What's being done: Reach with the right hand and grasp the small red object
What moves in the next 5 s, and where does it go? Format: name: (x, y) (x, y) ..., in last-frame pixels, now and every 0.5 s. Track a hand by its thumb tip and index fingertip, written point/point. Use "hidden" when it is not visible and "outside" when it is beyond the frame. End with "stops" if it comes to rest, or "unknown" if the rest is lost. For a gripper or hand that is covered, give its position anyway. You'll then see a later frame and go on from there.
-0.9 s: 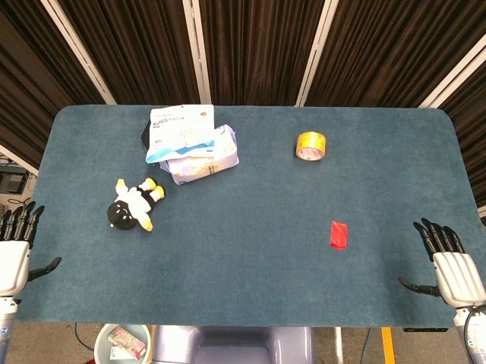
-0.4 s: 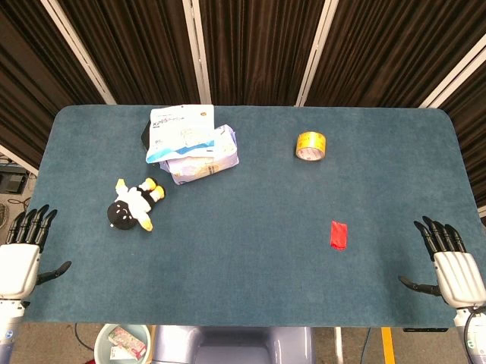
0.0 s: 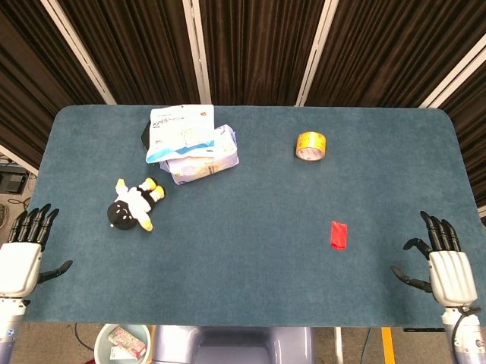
small red packet: (339, 235) (339, 235) (339, 235) (339, 235) (339, 235) (339, 234) (339, 234) (339, 233) (338, 232) (340, 228) (351, 207)
right robot hand: (393, 268)/(405, 248) (360, 269)/(369, 251) (343, 260)/(351, 246) (334, 254)/(342, 242) (331, 250)/(340, 239) (334, 246)/(342, 239) (336, 245)/(343, 241) (334, 243)/(340, 242) (332, 240)/(337, 238) (339, 231)/(344, 229) (349, 205)/(354, 205)

